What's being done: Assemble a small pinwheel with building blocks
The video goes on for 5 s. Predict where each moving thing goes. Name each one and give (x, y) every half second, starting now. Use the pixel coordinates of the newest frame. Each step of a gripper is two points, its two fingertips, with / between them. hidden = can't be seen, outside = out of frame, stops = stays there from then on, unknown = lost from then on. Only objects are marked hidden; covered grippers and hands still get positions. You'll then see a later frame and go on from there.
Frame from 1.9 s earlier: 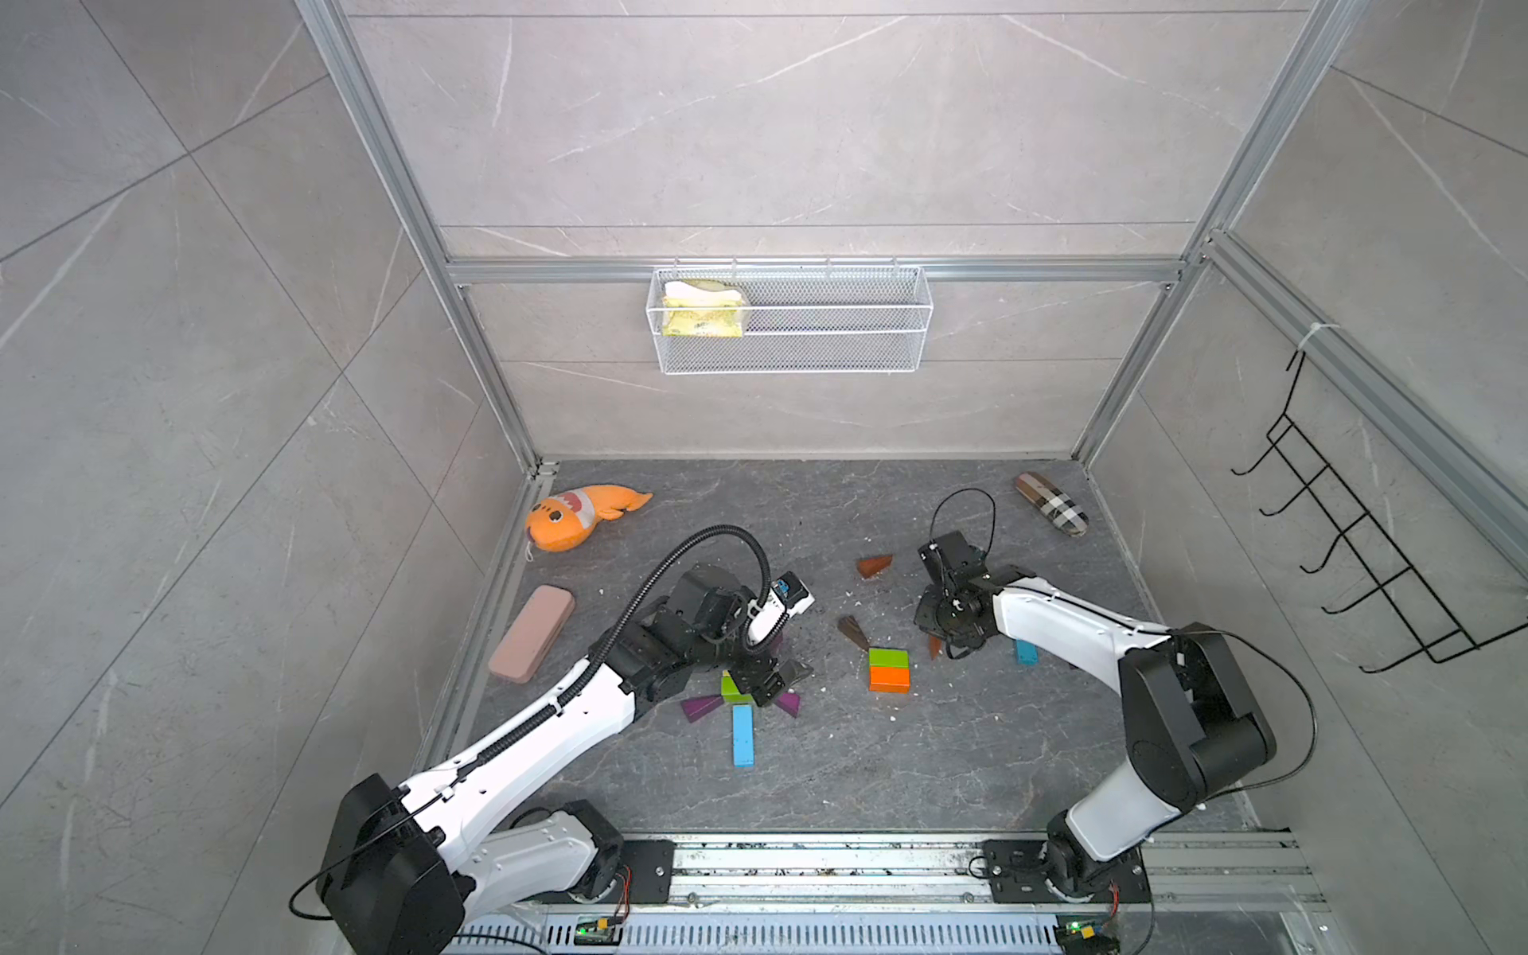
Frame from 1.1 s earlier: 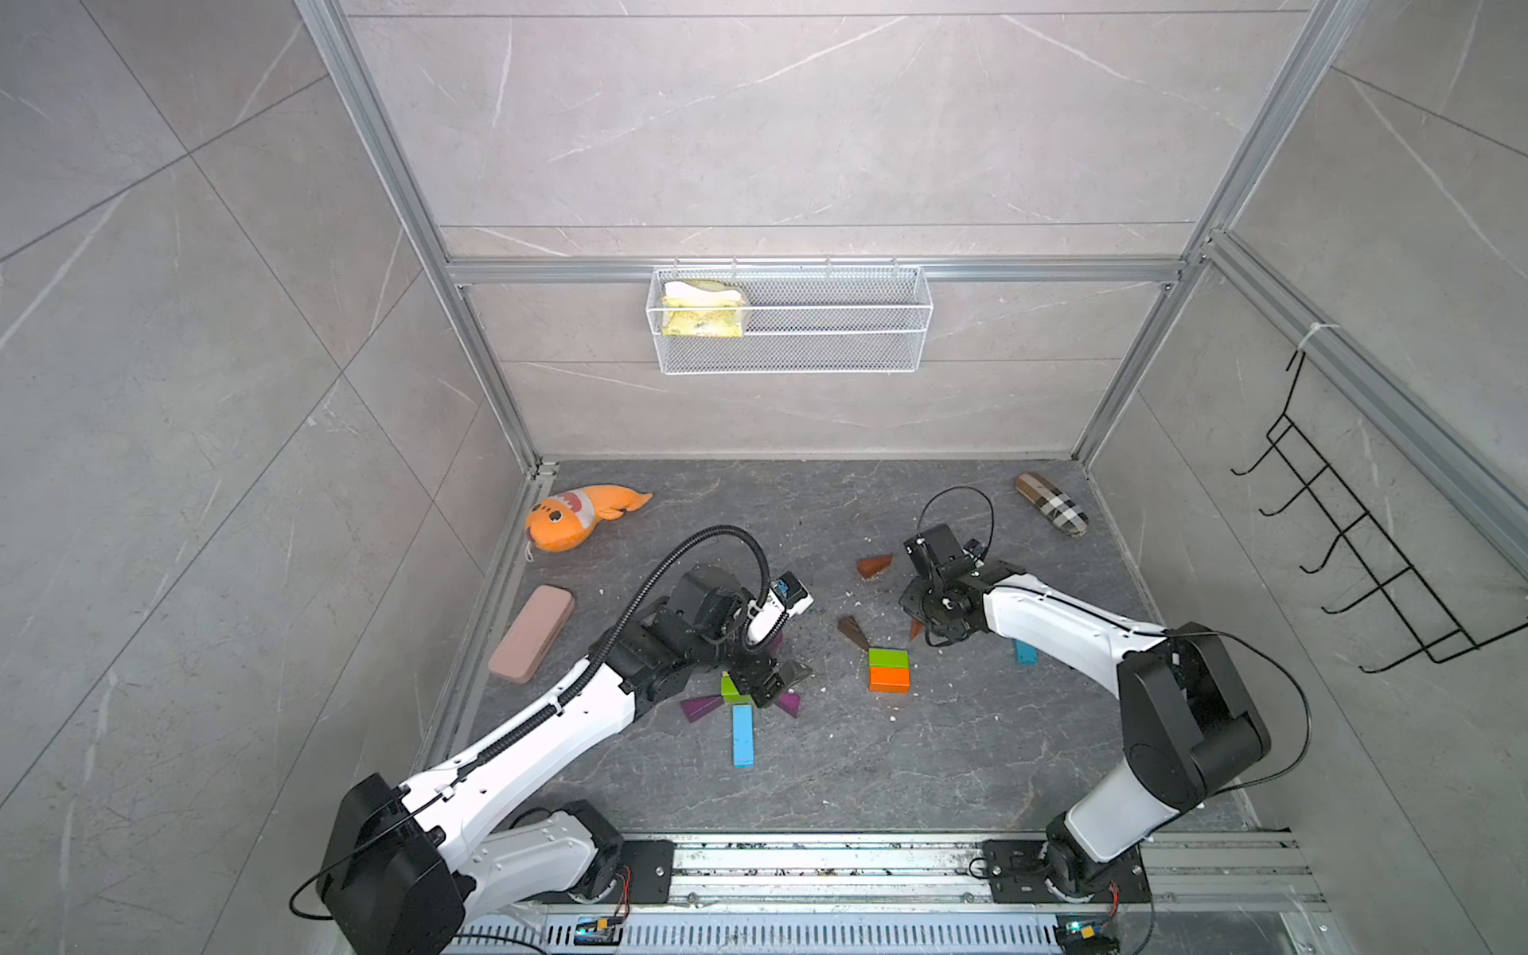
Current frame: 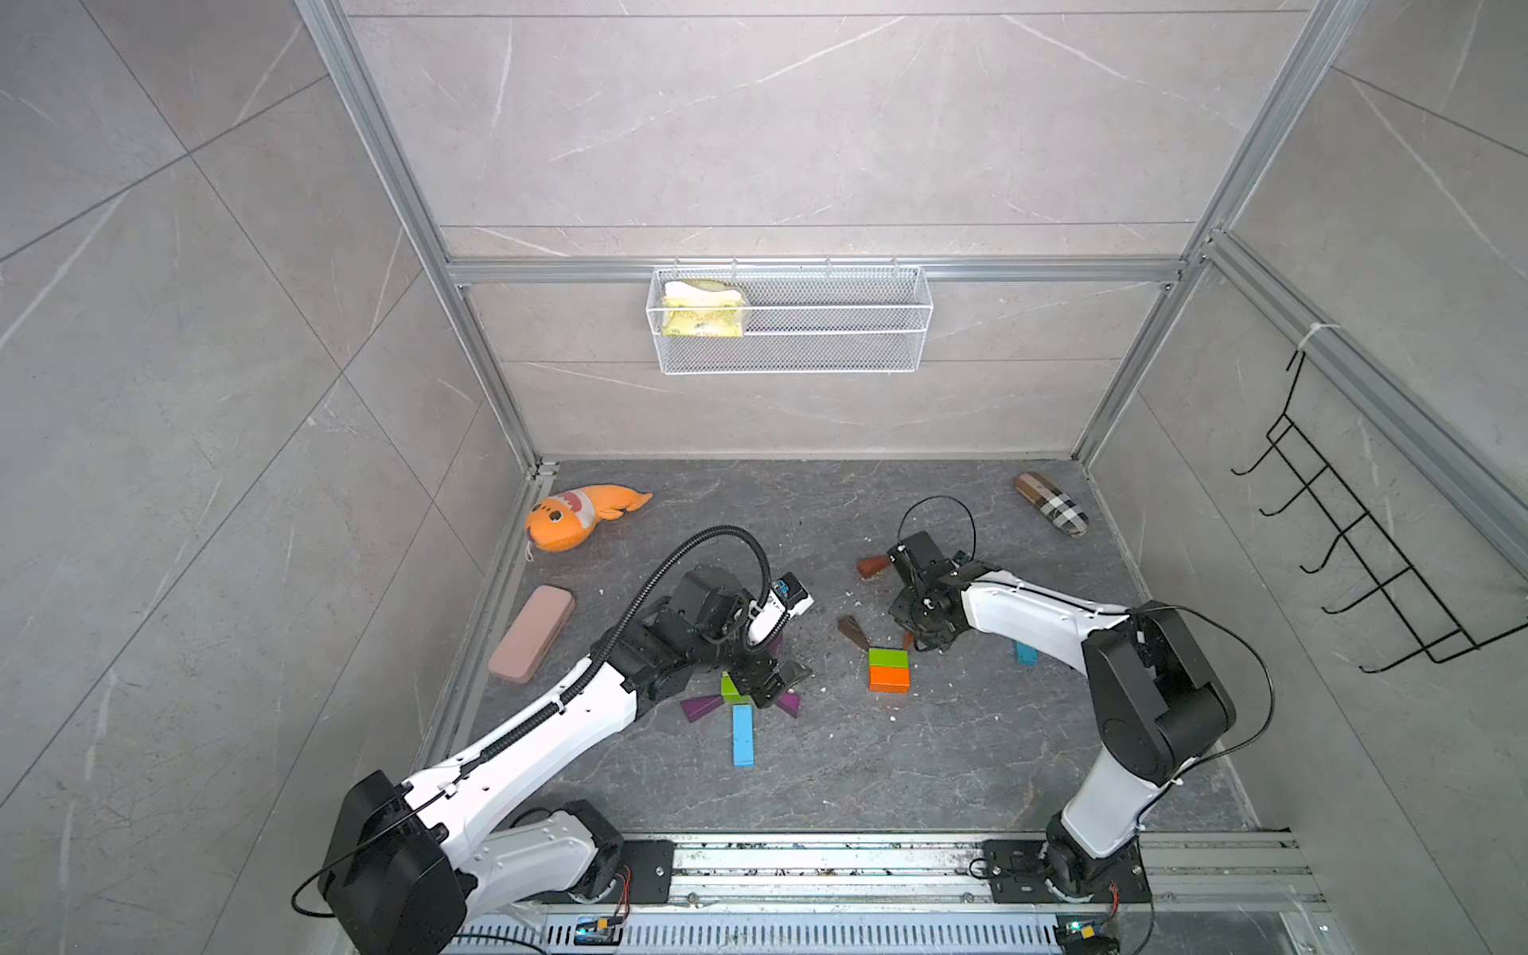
robot's left gripper: (772, 619)/(808, 673) (772, 619)/(808, 673) (766, 609)/(805, 660) (845, 546)/(873, 589) (859, 550)/(869, 581) (860, 553)/(869, 582) (865, 553)/(874, 578) (870, 563)/(874, 574) (862, 558)/(867, 569) (833, 612)/(840, 625) (824, 676)/(831, 690)
robot's right gripper: (909, 617)/(923, 627) (908, 619)/(925, 632) (903, 597)/(942, 620) (909, 592)/(969, 601) (899, 626)/(948, 618) (898, 628)/(945, 621) (898, 631)/(945, 624) (898, 631)/(945, 624) (910, 629)/(957, 628) (914, 648)/(961, 646) (913, 660)/(959, 658)

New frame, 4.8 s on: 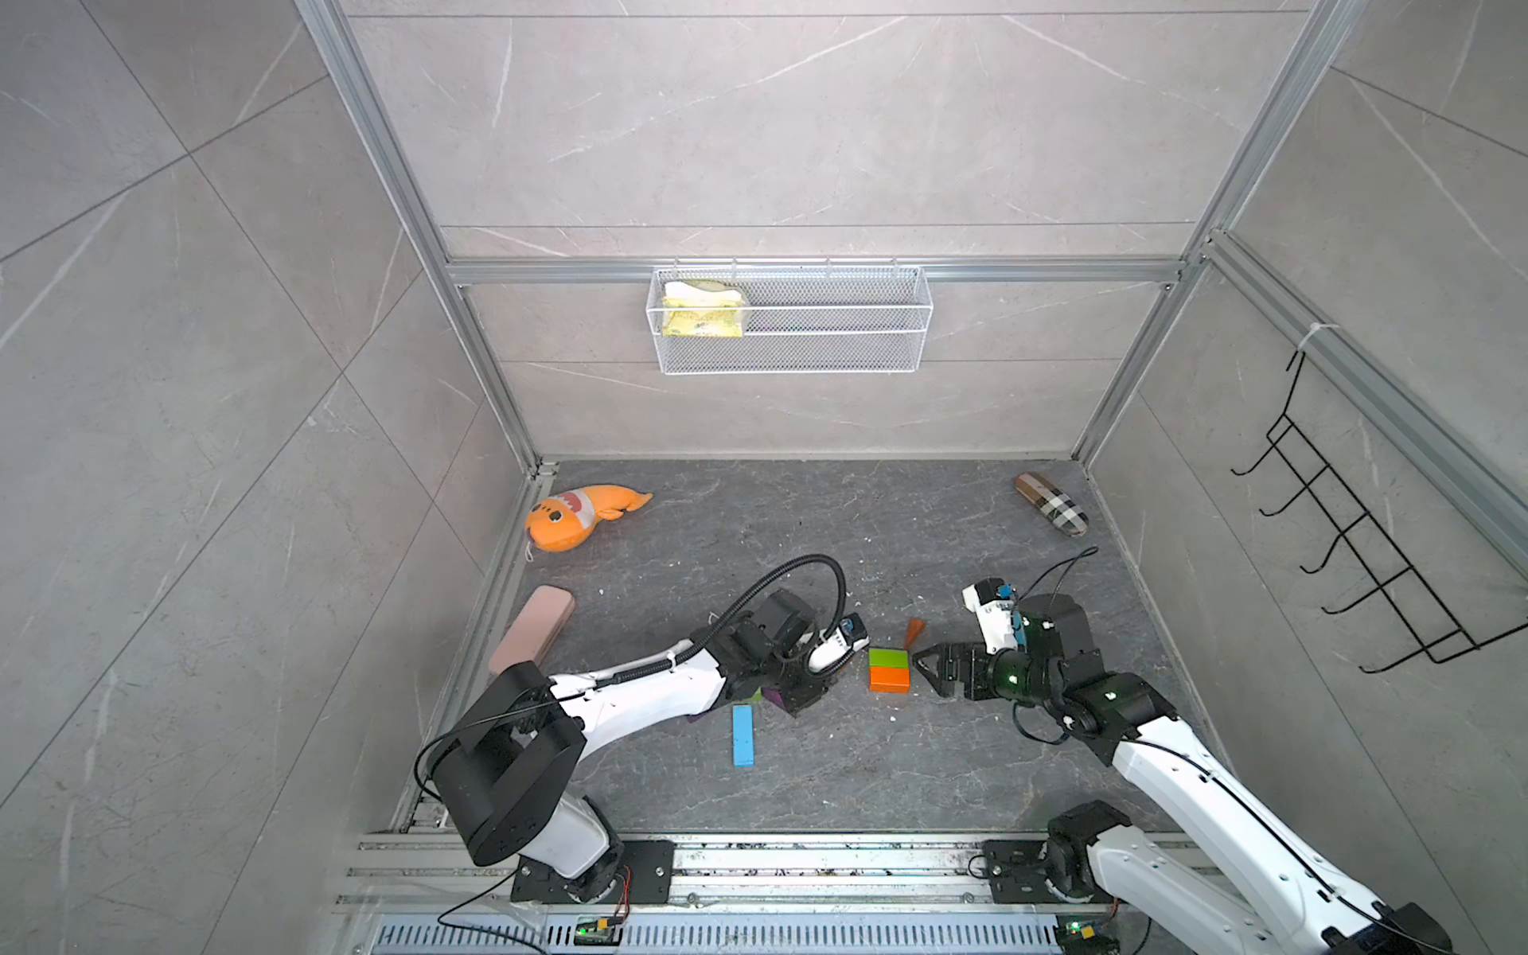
robot's left gripper: (826, 665)/(833, 679) (834, 679)/(841, 692) (837, 687)/(845, 700) (841, 694)/(848, 707) (841, 699)/(848, 712) (842, 699)/(849, 713) (843, 693)/(853, 713) (842, 684)/(854, 713) (839, 628)/(855, 670) (815, 620)/(842, 686) (810, 620)/(837, 688)
robot's right gripper: (914, 659)/(960, 657) (913, 660)/(959, 659) (913, 661)/(959, 659) (913, 661)/(959, 659) (912, 661)/(959, 659) (913, 662)/(959, 660) (913, 663)/(959, 661) (922, 644)/(975, 648) (1055, 614)/(1115, 643) (1085, 609)/(1141, 614) (1060, 645)/(1099, 654)

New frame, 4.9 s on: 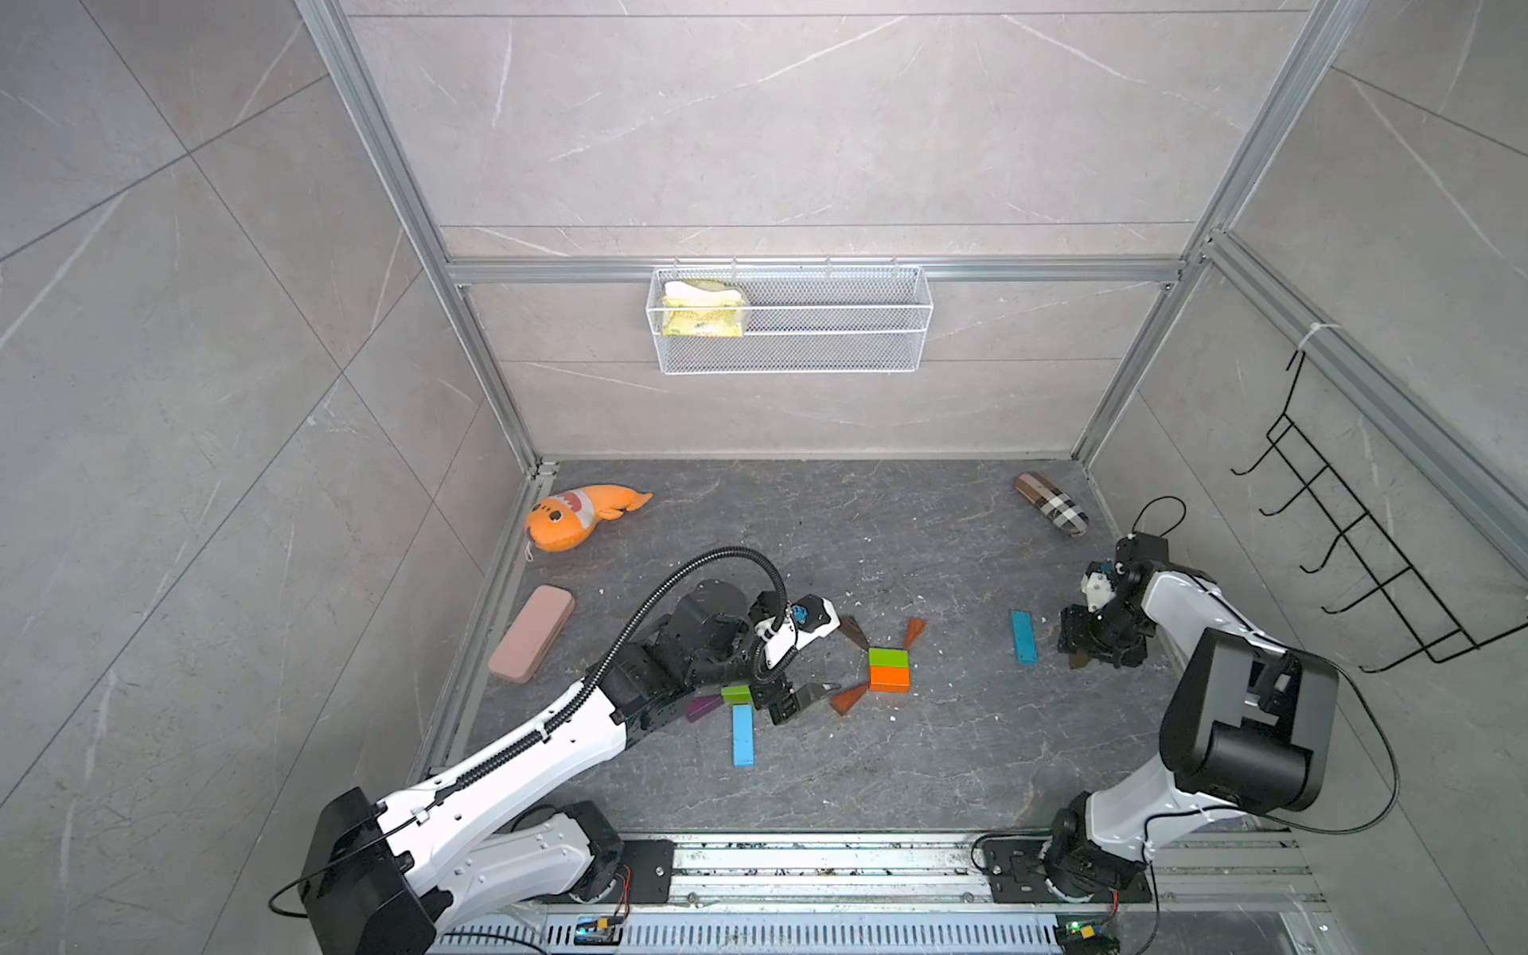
dark brown wedge block: (1077, 647) (1077, 647) (1077, 647) (1078, 639) (1028, 614) (972, 617) (960, 657) (948, 690) (939, 696) stops
robot's left gripper: (810, 618)/(837, 686) (812, 624)/(837, 691) (812, 625)/(837, 693) (812, 626)/(836, 693) (817, 654)/(830, 729) stops
robot's right gripper: (1060, 649)/(1099, 657) (1064, 648)/(1097, 655) (1072, 655)/(1091, 660) (1074, 655)/(1090, 658) (1029, 617)/(1043, 615) (975, 629)/(986, 621) (972, 680)/(980, 669) (961, 704)/(968, 692) (950, 708)/(957, 696) stops

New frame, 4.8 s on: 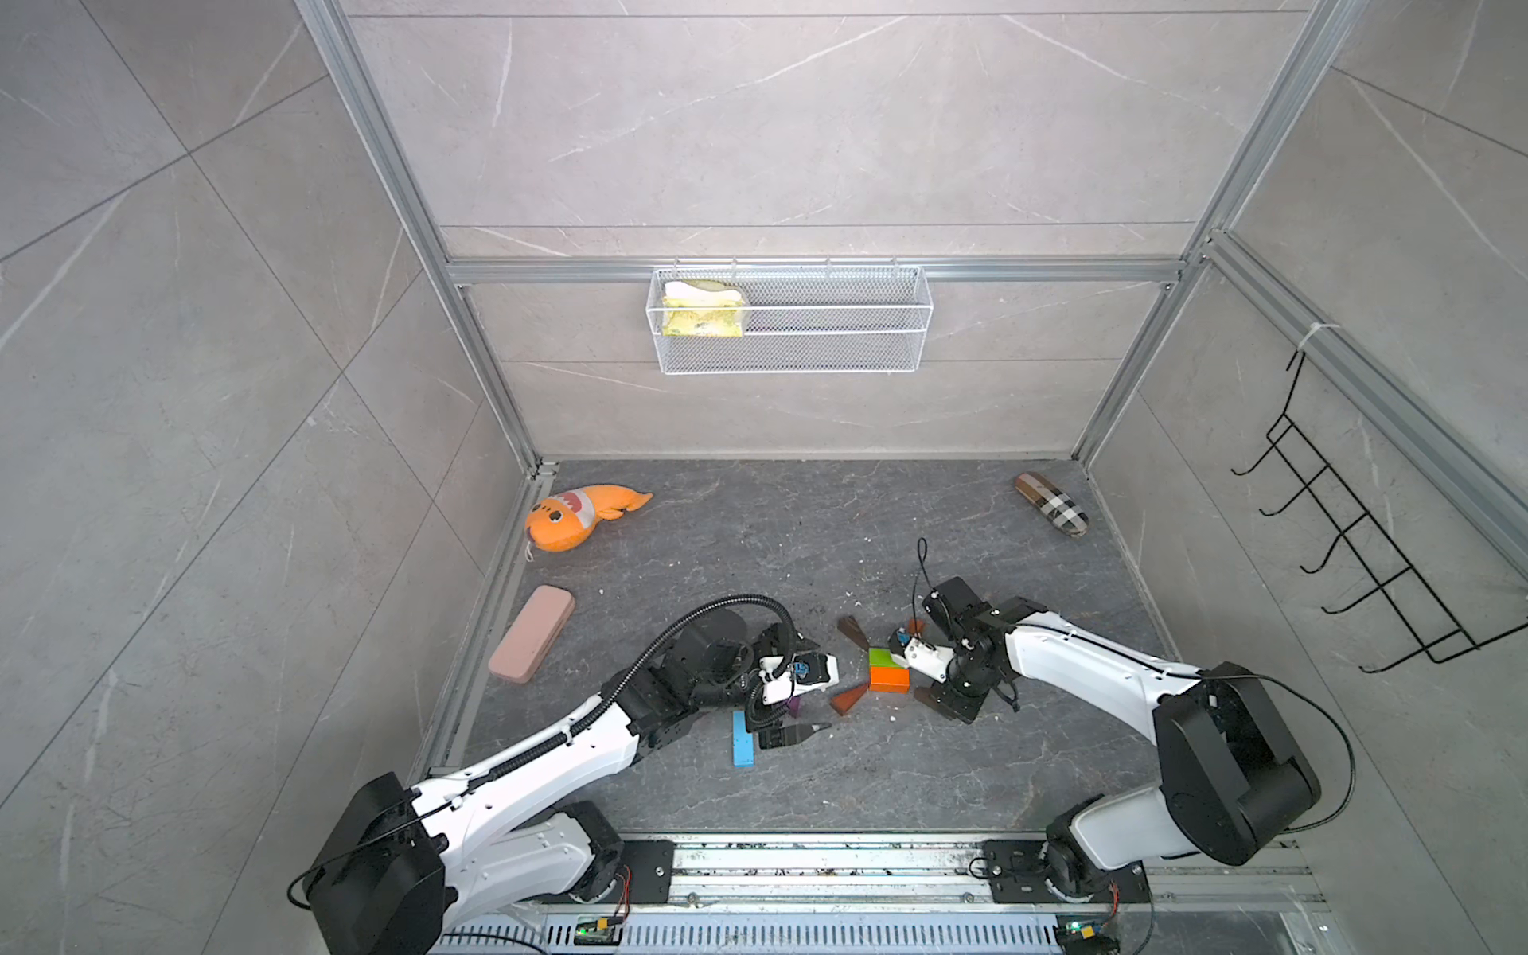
teal rectangular block: hidden hidden hidden hidden hidden hidden (1024, 635) (1024, 635) (1015, 634) (1004, 632) (987, 641)
robot's right gripper: (943, 710)/(949, 698) (942, 710)/(949, 698) (942, 710)/(948, 698) (939, 710)/(948, 695) (932, 705)/(943, 688) (935, 694)/(951, 671) (1007, 617)/(1034, 614) (1015, 631)/(1043, 632) (1006, 637)/(1027, 638) (1005, 636)/(1023, 638) (972, 639)/(991, 640)

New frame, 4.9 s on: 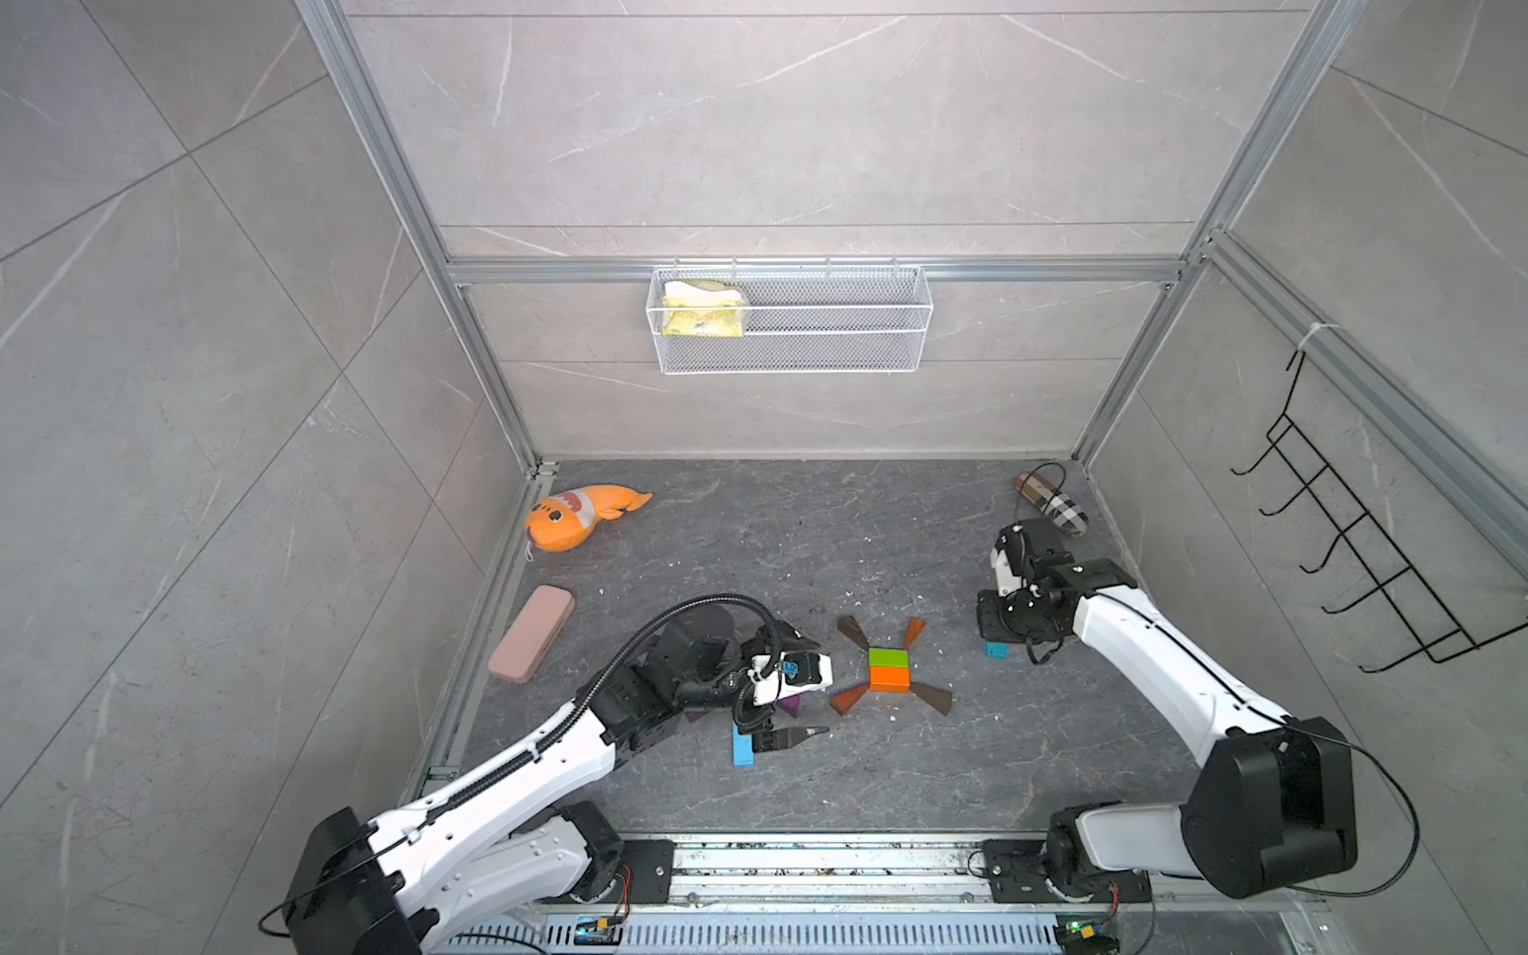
teal rectangular block: (996, 630) (953, 687) (910, 743) (892, 746) (891, 743) hidden hidden hidden hidden hidden hidden
robot's left gripper: (818, 649)/(825, 727) (785, 651)/(803, 732) (769, 667)/(784, 753) (763, 668)/(777, 757) (763, 669)/(777, 757) (768, 666)/(783, 750) (762, 655)/(784, 728) (728, 629)/(764, 698) stops
robot's right gripper: (984, 627)/(1003, 628) (937, 686)/(957, 685) (895, 746)/(916, 743) (882, 748)/(902, 747) (880, 741)/(901, 740) (879, 734)/(907, 734) (886, 769)/(904, 766) (872, 783)/(888, 781) stops

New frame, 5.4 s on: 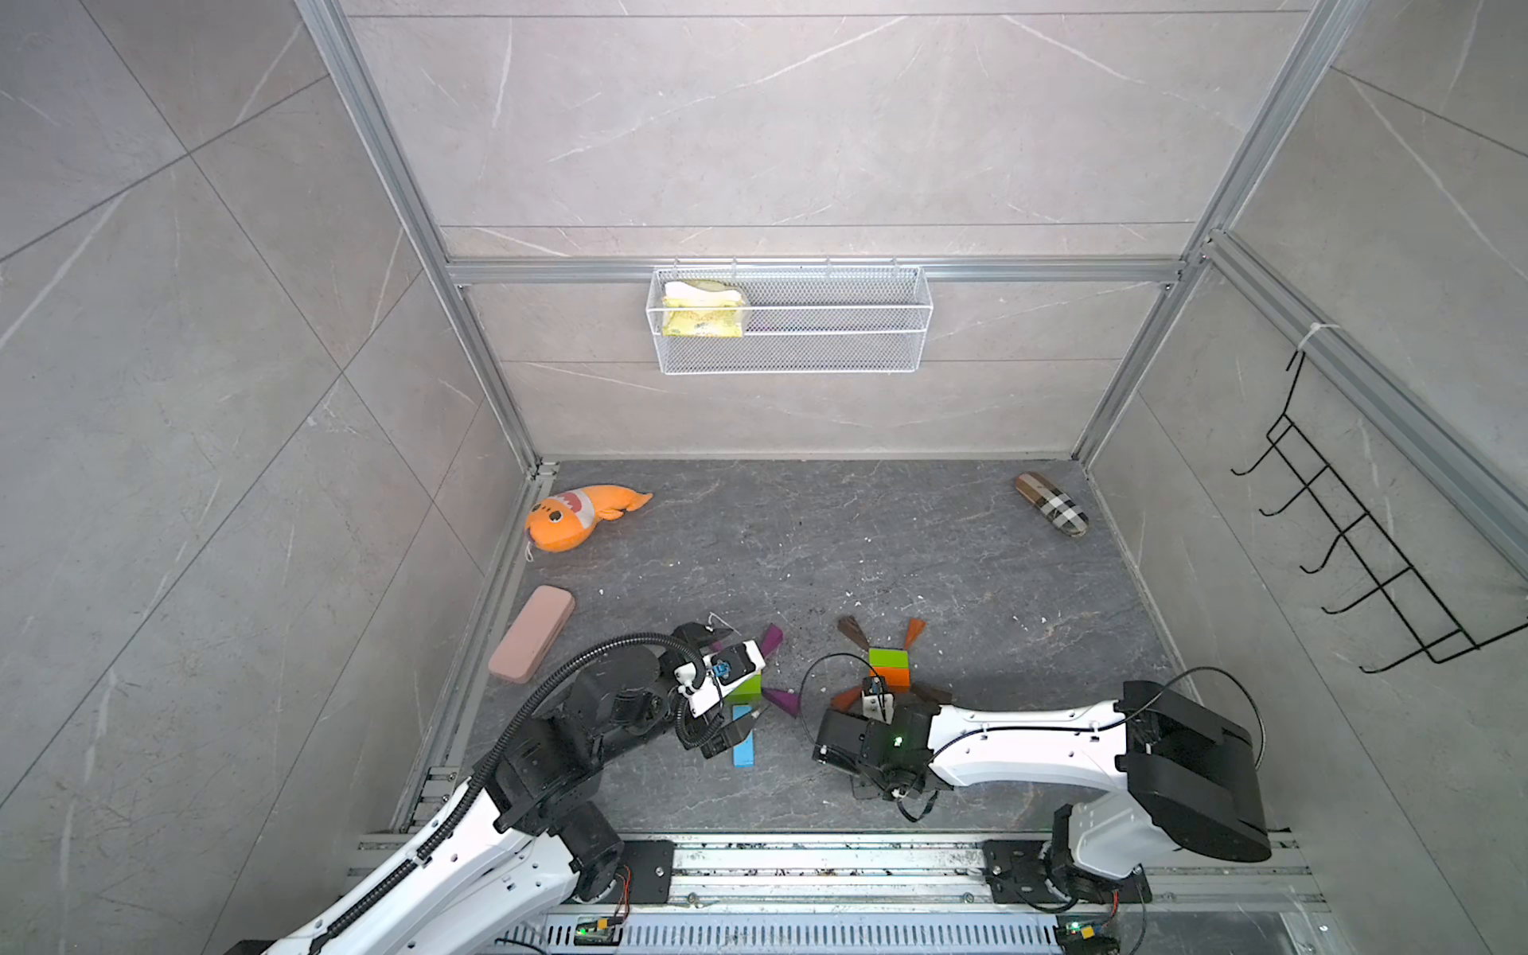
robot's left gripper: (733, 633)/(767, 702) (735, 634)/(768, 703) (769, 657)/(791, 704) (749, 625)/(781, 678) (745, 622)/(778, 677) (745, 623)/(779, 678) (746, 623)/(779, 679) (749, 625)/(781, 681) (749, 627)/(781, 683) (774, 644)/(799, 693) (773, 639)/(801, 698)
robot's right gripper: (872, 770)/(890, 768) (884, 734)/(911, 730) (922, 702)/(943, 700) (893, 781)/(914, 776) (885, 774)/(908, 770) (887, 771)/(910, 767) (889, 768)/(913, 764) (889, 765)/(913, 761) (889, 764)/(914, 761) (931, 708)/(957, 710) (966, 698)/(986, 703)

